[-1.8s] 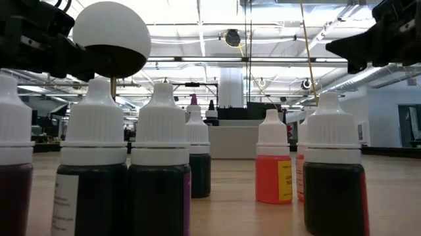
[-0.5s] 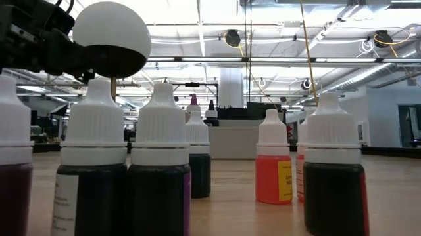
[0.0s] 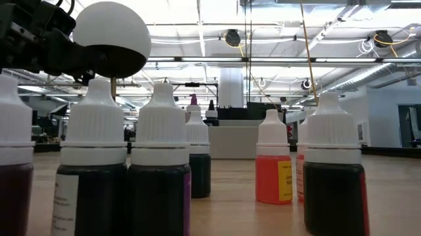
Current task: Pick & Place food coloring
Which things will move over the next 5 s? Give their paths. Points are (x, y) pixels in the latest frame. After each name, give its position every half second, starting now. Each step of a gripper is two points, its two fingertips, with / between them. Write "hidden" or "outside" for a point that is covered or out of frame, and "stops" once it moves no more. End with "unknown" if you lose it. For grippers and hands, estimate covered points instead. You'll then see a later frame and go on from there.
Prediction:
robot's left gripper: (106, 55)/(104, 54) (106, 55)/(104, 54) (105, 58)/(104, 57) (105, 61)/(103, 60) (105, 63)/(103, 62) (105, 63)/(103, 62) (105, 63)/(103, 62) (105, 63)/(103, 62) (105, 63)/(103, 62) (109, 66)/(107, 65) (113, 68)/(112, 67)
robot's right gripper: outside outside outside outside outside outside outside outside outside outside (377, 15)/(361, 22)

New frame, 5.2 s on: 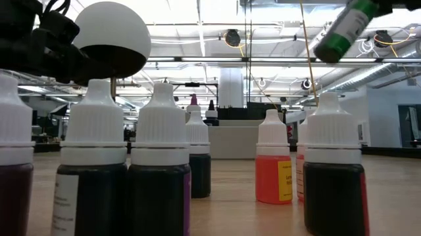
green food coloring bottle: (352, 22) (339, 44) (322, 46) (306, 42) (297, 52) (297, 60) (299, 60) (296, 56) (279, 44) (247, 57) (233, 92)
robot's left gripper: (117, 71)/(116, 70) (117, 60)/(116, 60) (116, 24)/(115, 23) (115, 20)/(114, 19) (118, 28)/(118, 28) stops
robot's right gripper: outside/(353, 7) (358, 13)/(345, 17) (344, 28)/(335, 29) (316, 36)/(312, 36) (306, 36)/(304, 36) (307, 46)/(304, 47) (310, 44)/(305, 45) (310, 44)/(305, 44) (290, 22)/(288, 24) (245, 38)/(244, 40) (228, 83)/(227, 83)

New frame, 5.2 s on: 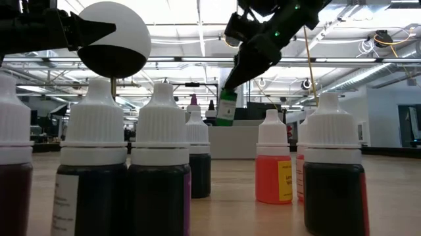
green food coloring bottle: (227, 106) (222, 119) (215, 121) stops
robot's right gripper: (225, 93)/(224, 93) (218, 113)/(218, 112) (212, 116)/(212, 116) (209, 124)/(209, 123) (201, 117)/(201, 116) (205, 82)/(205, 82) (255, 27)/(251, 30) (288, 57)/(287, 57) (316, 37)/(316, 37) (324, 47)/(324, 47) (325, 47)/(325, 47)

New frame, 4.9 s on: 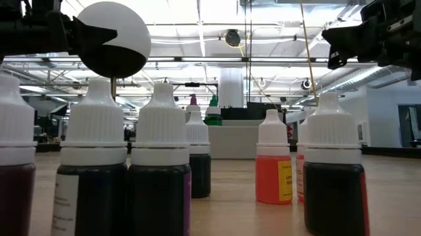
robot's left gripper: (119, 32)/(119, 32) (118, 29)/(118, 28) (119, 39)/(119, 39) (122, 7)/(121, 5) outside outside outside outside outside outside outside
robot's right gripper: (325, 48)/(325, 48) (326, 42)/(326, 42) (326, 42)/(326, 42) (326, 45)/(326, 45) (327, 33)/(327, 33) (326, 40)/(326, 40) (326, 39)/(326, 39) (327, 35)/(327, 35) stops

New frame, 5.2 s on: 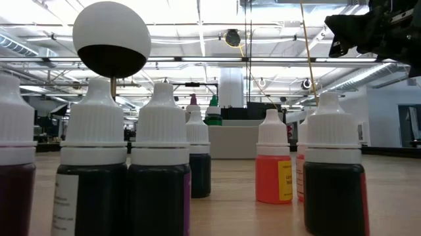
small orange food coloring bottle: hidden hidden hidden hidden hidden hidden (244, 40) (248, 66) (248, 91) (243, 105) (239, 126)
robot's left gripper: outside outside outside outside outside outside (234, 32)/(235, 28) (253, 57)/(255, 55) (248, 96)/(249, 95) (246, 104)/(247, 104) (240, 128)/(241, 129)

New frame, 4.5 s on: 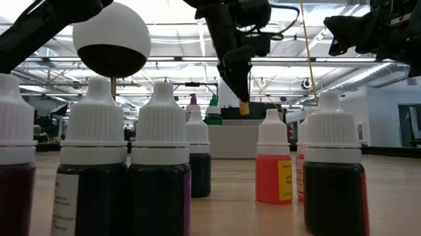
small orange food coloring bottle: (243, 105) (239, 126) hidden hidden hidden hidden hidden hidden hidden hidden hidden
robot's left gripper: (246, 104)/(247, 104) (240, 128)/(241, 129) (240, 135)/(241, 136) (234, 135)/(236, 136) (234, 142)/(235, 144) (232, 142)/(233, 144) (231, 137)/(234, 140) (205, 51)/(208, 46) outside (146, 22)/(146, 21) outside

